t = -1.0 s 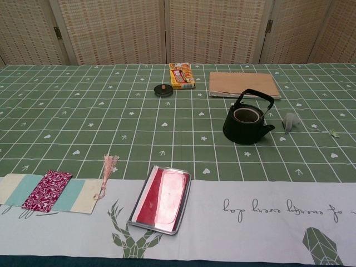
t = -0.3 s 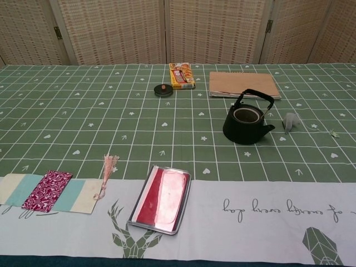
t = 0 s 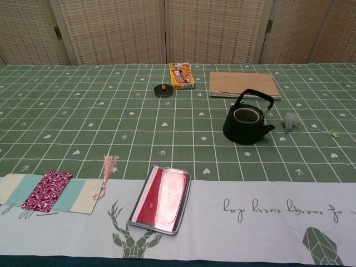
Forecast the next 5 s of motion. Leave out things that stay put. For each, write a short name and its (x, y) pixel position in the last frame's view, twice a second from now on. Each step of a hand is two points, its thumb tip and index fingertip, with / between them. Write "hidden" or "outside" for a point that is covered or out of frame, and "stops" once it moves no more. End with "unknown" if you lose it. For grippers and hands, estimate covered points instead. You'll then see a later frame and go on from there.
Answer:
five-fingered robot hand: outside outside (345, 131)/(338, 120) (338, 135)/(333, 126) (335, 137)/(330, 129) (336, 139)/(335, 131) (335, 138)/(339, 133) (337, 135)/(340, 131) (336, 124)/(340, 120) (328, 78)/(334, 73) (320, 49)/(326, 43)

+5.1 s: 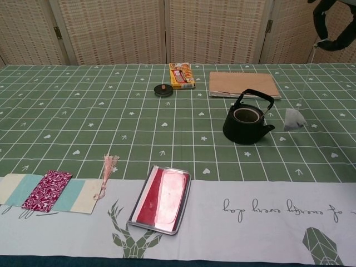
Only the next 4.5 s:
tea bag with string and green tag: (294, 120) (283, 104) (247, 98) (249, 110) (244, 116) (244, 118) (245, 120) stops
five-fingered robot hand: (318, 45)/(324, 38) (295, 26)/(302, 19) (274, 26)/(280, 19) (263, 44)/(268, 38) (258, 67)/(262, 61) (259, 103)/(262, 98) (247, 145)/(249, 139) (265, 159)/(226, 121) (272, 151)/(229, 108) (345, 105)/(307, 46)

